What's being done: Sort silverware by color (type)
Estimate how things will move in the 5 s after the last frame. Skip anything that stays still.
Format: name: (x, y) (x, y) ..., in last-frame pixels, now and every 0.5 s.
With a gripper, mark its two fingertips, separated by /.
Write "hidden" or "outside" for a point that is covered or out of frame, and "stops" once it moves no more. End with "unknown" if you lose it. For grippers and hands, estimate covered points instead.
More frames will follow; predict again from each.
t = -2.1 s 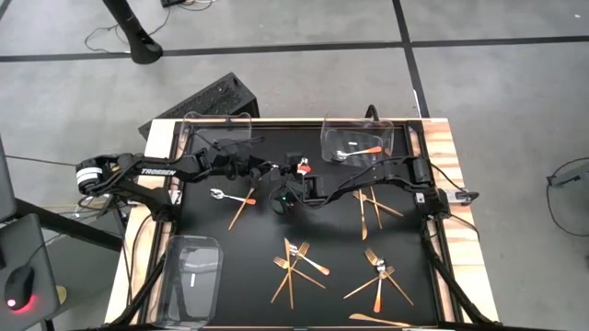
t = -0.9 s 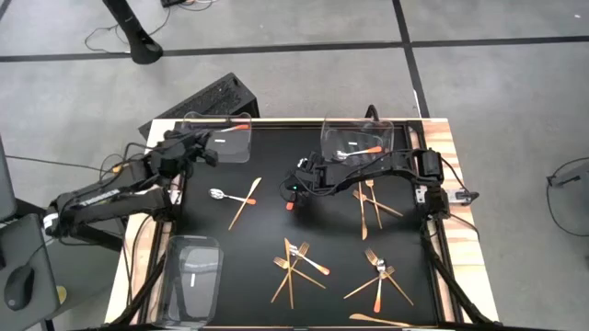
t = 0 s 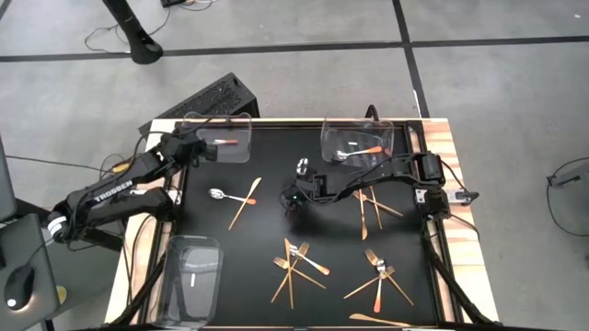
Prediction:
left gripper: (204, 140)/(205, 144) (219, 135)/(226, 146) (255, 153)/(260, 164) (257, 160)/(263, 171) (260, 167)/(265, 179) (260, 172)/(265, 183) (257, 175)/(262, 185) stops
right gripper: (290, 189)/(292, 204) (296, 197)/(297, 212) (305, 196)/(302, 210) (296, 201)/(294, 215) (288, 206)/(287, 220) (285, 206)/(285, 220) (289, 198)/(290, 212) (293, 190)/(294, 203) (293, 184)/(294, 191) (295, 179)/(297, 183) (298, 178)/(299, 182)

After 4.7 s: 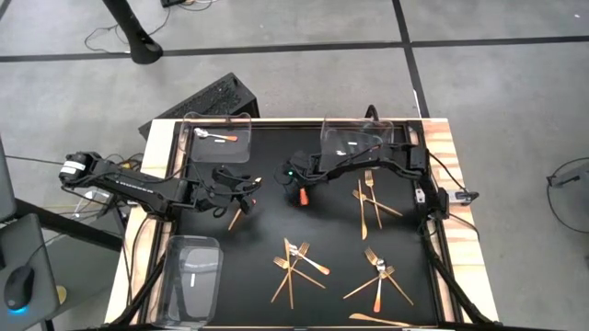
silver spoon with orange handle: (300, 180) (305, 185) (322, 150) (359, 137) (359, 146) (360, 151) stops
left gripper: (254, 177)/(260, 186) (254, 177)/(260, 186) (252, 166)/(260, 176) (234, 127)/(241, 137) (229, 130)/(236, 139) (225, 132)/(233, 141) (224, 133)/(232, 142) (226, 137)/(233, 146) (240, 153)/(245, 163) (251, 167)/(255, 178) (256, 175)/(260, 187)
right gripper: (298, 178)/(300, 182) (298, 178)/(298, 182) (317, 147)/(317, 151) (349, 135)/(349, 139) (348, 142)/(348, 146) (347, 145)/(346, 151) (346, 143)/(345, 153) (340, 146)/(339, 158) (316, 167)/(316, 179) (313, 188)/(313, 199) (340, 199)/(341, 211)

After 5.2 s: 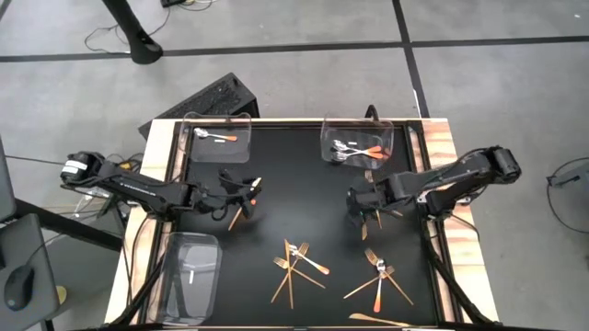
silver spoon with orange handle: (379, 284) (379, 284) (379, 283) (378, 268) (373, 195) (368, 147) (364, 143) stops
right gripper: (350, 202)/(352, 214) (366, 265)/(375, 274) (370, 270)/(375, 276) (372, 260)/(374, 263) (366, 188)/(367, 192) (361, 142)/(361, 146) (358, 138)/(356, 146) (357, 154)/(354, 167) (359, 191)/(359, 204) (360, 193)/(360, 203) (367, 194)/(367, 202)

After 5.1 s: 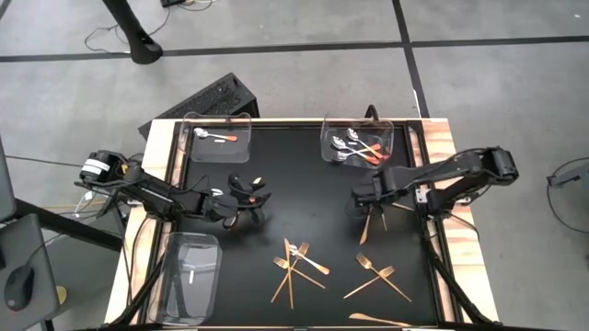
gold fork: (387, 202) (387, 202) (387, 200) (387, 198) (386, 196) (360, 200) (329, 205) (297, 210) (288, 209) stops
gold fork: (379, 200) (379, 200) (379, 199) (380, 199) (381, 199) (374, 201) (366, 203) (358, 205) stops
gold knife: (369, 216) (369, 216) (369, 217) (369, 218) (371, 219) (366, 226) (359, 234) (351, 243) stops
left gripper: (266, 184)/(271, 194) (269, 187)/(274, 196) (269, 186)/(274, 196) (268, 183)/(274, 194) (269, 184)/(274, 194) (273, 187)/(276, 200) (278, 192)/(279, 207) (283, 196)/(282, 214) (287, 195)/(286, 214) stops
right gripper: (368, 194)/(368, 202) (370, 195)/(370, 204) (373, 195)/(373, 203) (374, 196)/(374, 202) (372, 197)/(372, 201) (349, 200)/(349, 204) (321, 205)/(321, 209) (293, 210)/(293, 213) (284, 209)/(284, 212) stops

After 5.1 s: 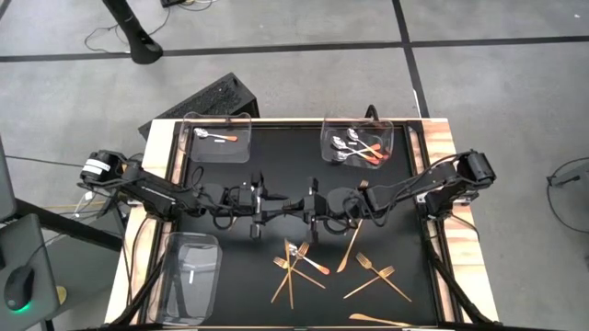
gold fork: (286, 208) (277, 201) (268, 193) (241, 209) (205, 248) (195, 275) (203, 276) stops
left gripper: (289, 198)/(287, 211) (282, 193)/(281, 203) (276, 189)/(276, 194) (250, 206)/(250, 209) (213, 241)/(214, 244) (194, 263)/(200, 268) (189, 258)/(200, 267) (211, 238)/(217, 248) (239, 213)/(243, 223) (254, 204)/(260, 213) (264, 204)/(270, 212)
right gripper: (283, 208)/(283, 211) (286, 202)/(286, 206) (289, 197)/(289, 202) (293, 194)/(292, 200) (295, 194)/(294, 200) (295, 195)/(294, 201) (298, 200)/(297, 206) (326, 210)/(327, 216) (353, 217)/(356, 223) (360, 225)/(363, 231) (362, 240)/(367, 247)

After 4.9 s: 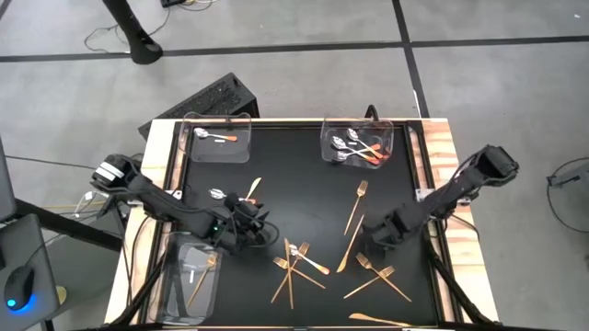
gold fork: (383, 277) (383, 277) (385, 274) (362, 250) (332, 225) (312, 218) (303, 217) (298, 217) (266, 222) (203, 234) (188, 246)
left gripper: (263, 204)/(270, 212) (266, 202)/(272, 210) (267, 202)/(274, 210) (277, 207)/(282, 217) (286, 213)/(289, 226) (292, 210)/(295, 225) (300, 204)/(302, 219) (301, 210)/(301, 218) (272, 220)/(273, 224) (213, 227)/(214, 231) (195, 240)/(197, 244)
right gripper: (361, 233)/(364, 239) (367, 258)/(372, 265) (373, 264)/(376, 268) (351, 237)/(351, 240) (323, 211)/(322, 214) (308, 205)/(307, 207) (300, 205)/(299, 208) (299, 208)/(297, 212) (300, 206)/(298, 212) (303, 195)/(301, 201) (302, 209)/(300, 215)

